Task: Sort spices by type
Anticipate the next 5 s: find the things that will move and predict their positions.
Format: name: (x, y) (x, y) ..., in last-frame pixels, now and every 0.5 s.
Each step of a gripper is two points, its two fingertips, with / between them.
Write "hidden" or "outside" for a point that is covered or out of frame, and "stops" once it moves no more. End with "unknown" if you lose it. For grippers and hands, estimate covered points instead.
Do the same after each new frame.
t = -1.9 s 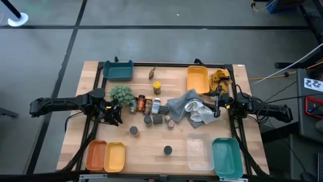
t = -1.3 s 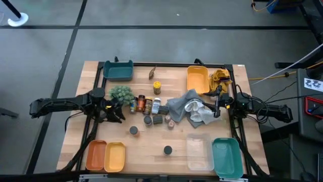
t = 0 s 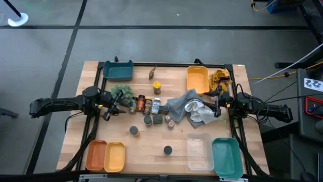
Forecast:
robot's left gripper: (129, 108)/(127, 112) (124, 103)/(122, 108) (126, 84)/(126, 88) (132, 72)/(134, 76) (144, 64)/(148, 69) (147, 65)/(152, 70) (149, 71)/(153, 76) (149, 70)/(154, 74) (153, 70)/(155, 72) (152, 63)/(153, 63) (131, 58)/(131, 58)

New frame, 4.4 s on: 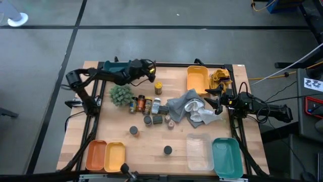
small brown figurine: (152, 68) hidden hidden hidden hidden (127, 71) (127, 71) hidden hidden (127, 71) (127, 71)
robot's left gripper: (154, 66)/(154, 66) (135, 57)/(135, 57) (125, 65)/(126, 65) (125, 65)/(126, 65) (124, 64)/(128, 65) (123, 57)/(128, 59) (126, 58)/(131, 60) (135, 65)/(139, 69) (142, 75)/(146, 80) (150, 79)/(154, 84) (150, 80)/(154, 85)
robot's right gripper: (204, 98)/(205, 90) (204, 98)/(205, 90) (204, 98)/(205, 90) (204, 98)/(205, 90) (205, 97)/(206, 89) (206, 94)/(207, 85) (193, 89)/(196, 81) (175, 91)/(179, 83) (166, 92)/(170, 85) (162, 92)/(166, 86) (159, 92)/(163, 85)

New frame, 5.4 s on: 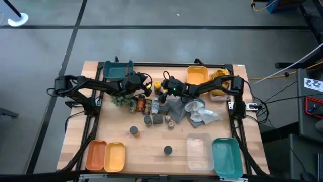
yellow-lidded spice jar: (158, 88) (158, 87) (161, 86) (174, 82) (187, 78) (199, 74) (200, 76) stops
robot's right gripper: (155, 90)/(159, 84) (153, 90)/(156, 85) (158, 86)/(161, 80) (179, 72)/(184, 66) (194, 70)/(200, 66) (196, 73)/(202, 70) (196, 73)/(203, 71) (197, 74)/(203, 71) (198, 76)/(204, 73) (198, 76)/(205, 73) (198, 79)/(204, 76)

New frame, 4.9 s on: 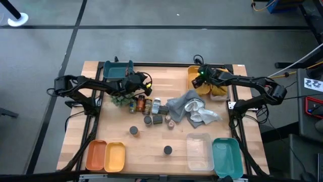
robot's left gripper: (148, 77)/(152, 81) (148, 77)/(152, 81) (148, 77)/(152, 81) (148, 77)/(152, 81) (148, 77)/(152, 81) (147, 74)/(151, 78) (146, 74)/(150, 78) (149, 78)/(152, 82) (150, 87)/(153, 91) (144, 99)/(148, 102) (145, 105)/(150, 107)
robot's right gripper: (197, 79)/(203, 76) (198, 80)/(204, 77) (200, 80)/(206, 77) (200, 79)/(206, 76) (200, 80)/(206, 75) (200, 80)/(207, 75) (200, 74)/(207, 68) (189, 75)/(194, 69) (183, 78)/(188, 71) (181, 80)/(185, 72) (181, 80)/(185, 72)

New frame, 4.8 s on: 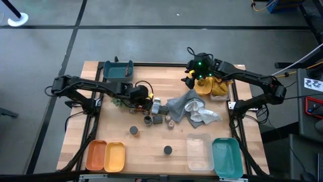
brown spice bottle with yellow cap: (148, 106) (148, 106) hidden hidden hidden hidden hidden hidden hidden (154, 108) (160, 98)
white-capped pale blue spice bottle: (156, 106) (156, 106) (157, 107) (158, 107) (160, 107) (160, 107) (161, 107) (164, 107) stops
dark spice jar with gray lid: (164, 110) (164, 110) (165, 110) (165, 110) (167, 110) (168, 110) (168, 110) (171, 111) stops
robot's left gripper: (145, 104)/(150, 106) (145, 107)/(150, 109) (147, 108)/(152, 110) (147, 108)/(152, 110) (149, 108)/(154, 110) (149, 107)/(154, 109) (149, 108)/(154, 109) (151, 109)/(156, 111) (151, 112)/(156, 115) (150, 111)/(155, 114) (152, 108)/(157, 111)

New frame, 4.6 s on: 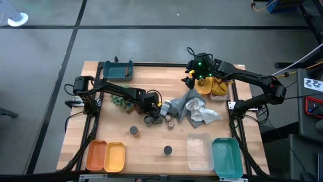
brown spice bottle with yellow cap: (154, 108) (162, 96) (169, 83) (172, 79) (173, 76) (177, 71) (186, 64) (193, 63) (197, 68) (200, 70) (199, 72)
robot's left gripper: (150, 111)/(155, 114) (155, 105)/(159, 108) (167, 87)/(170, 91) (173, 77)/(175, 83) (174, 75)/(176, 81) (173, 74)/(176, 83) (169, 74)/(174, 81) stops
robot's right gripper: (181, 80)/(185, 72) (181, 82)/(184, 74) (180, 83)/(182, 75) (175, 80)/(176, 71) (172, 76)/(173, 67) (173, 75)/(173, 67) (179, 65)/(182, 59) (190, 66)/(194, 61) (195, 68)/(200, 64) stops

